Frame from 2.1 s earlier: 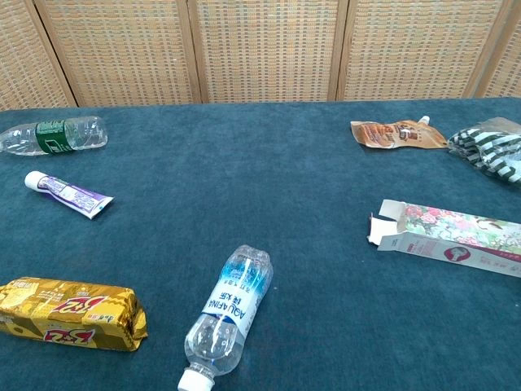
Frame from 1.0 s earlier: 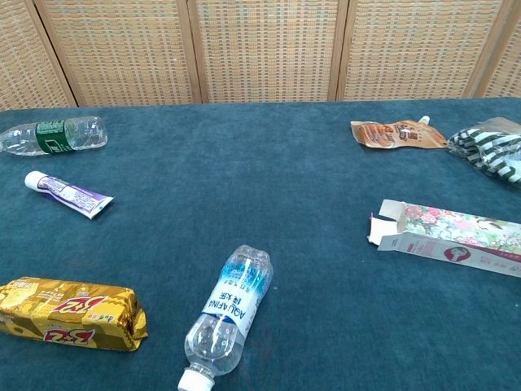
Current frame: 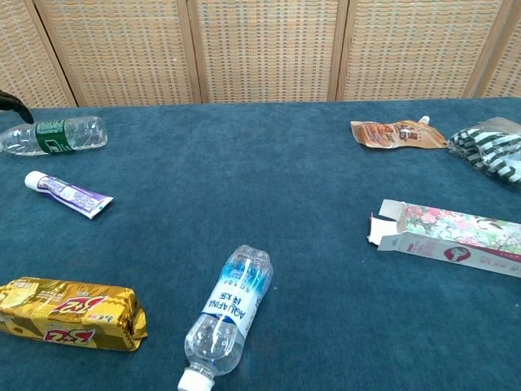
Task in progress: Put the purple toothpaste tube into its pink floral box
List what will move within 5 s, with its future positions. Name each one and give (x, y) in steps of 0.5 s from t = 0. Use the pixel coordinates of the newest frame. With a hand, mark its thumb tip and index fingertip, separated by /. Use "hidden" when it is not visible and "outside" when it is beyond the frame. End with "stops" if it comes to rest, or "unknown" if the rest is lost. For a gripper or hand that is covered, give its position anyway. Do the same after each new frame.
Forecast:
purple toothpaste tube: (69, 195) (69, 195) (69, 195) (69, 195) (72, 195) (89, 168) (88, 112) (85, 94) (81, 101) (78, 104) (81, 108)
left robot hand: (0, 155)/(32, 122) (12, 183)/(50, 156) (23, 190)/(56, 166) (32, 200)/(58, 178) (52, 201)/(59, 182) (68, 173)/(70, 154) (65, 119)/(64, 95) (63, 102)/(61, 76) (59, 109)/(57, 84) (56, 112)/(54, 87) (59, 116)/(58, 91)
right robot hand: outside outside outside outside outside outside outside (506, 233)/(459, 143) (449, 264)/(406, 177) (450, 266)/(414, 186) (475, 270)/(443, 194)

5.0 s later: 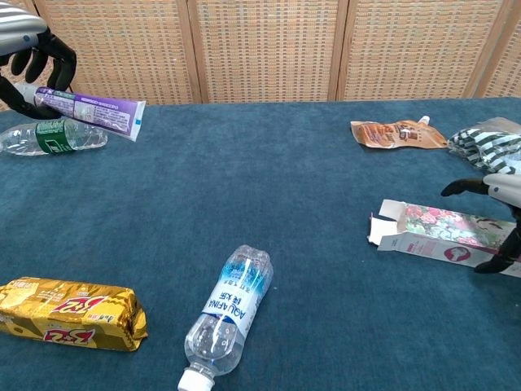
purple toothpaste tube: (81, 108) (86, 110) (99, 98) (151, 85) (181, 77) (195, 108) (208, 135) (221, 138) (240, 150) (254, 156) (266, 152)
pink floral box: (466, 238) (462, 246) (443, 224) (415, 196) (402, 196) (394, 207) (390, 210) (391, 212) (392, 209) stops
left robot hand: (59, 116)/(58, 91) (64, 118)/(63, 93) (78, 107)/(74, 81) (123, 90)/(123, 62) (145, 77)/(150, 48) (151, 100)/(162, 72) (168, 126)/(178, 100) (186, 133)/(197, 107) (204, 145)/(215, 118) (218, 152)/(230, 125) (231, 149)/(242, 122)
right robot hand: (475, 270)/(443, 194) (467, 267)/(453, 222) (444, 245)/(432, 197) (415, 222)/(405, 165) (403, 223)/(392, 165) (396, 234)/(383, 174) (392, 238)/(379, 178) (392, 239)/(379, 179) (394, 236)/(381, 177) stops

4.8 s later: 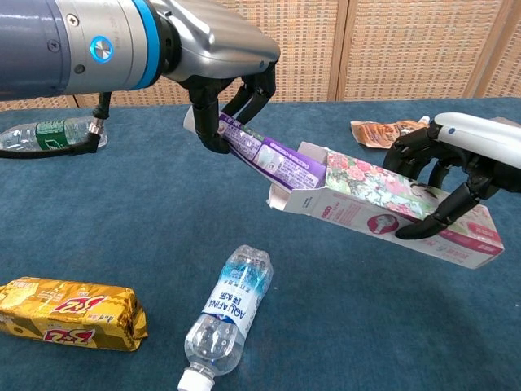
purple toothpaste tube: (263, 153) (272, 151) (286, 153) (307, 149) (319, 128) (341, 96) (377, 69) (422, 65) hidden hidden hidden
pink floral box: (395, 206) (395, 207) (392, 202) (390, 189) (387, 164) (396, 139) (419, 119) (460, 113) (496, 100) (518, 99) (519, 189)
left robot hand: (228, 150)/(239, 123) (237, 148)/(247, 120) (253, 151)/(262, 123) (277, 150)/(287, 120) (284, 131)/(301, 101) (300, 94)/(345, 45) (292, 59)/(348, 3) (219, 57)/(261, 0) (135, 70)/(177, 0) (105, 94)/(147, 0) (69, 136)/(113, 26)
right robot hand: (396, 234)/(383, 173) (397, 235)/(384, 175) (394, 230)/(383, 170) (392, 220)/(382, 159) (390, 195)/(384, 134) (399, 167)/(401, 111) (421, 146)/(430, 94) (460, 139)/(475, 91) (494, 128)/(512, 83) (513, 125)/(519, 83) outside

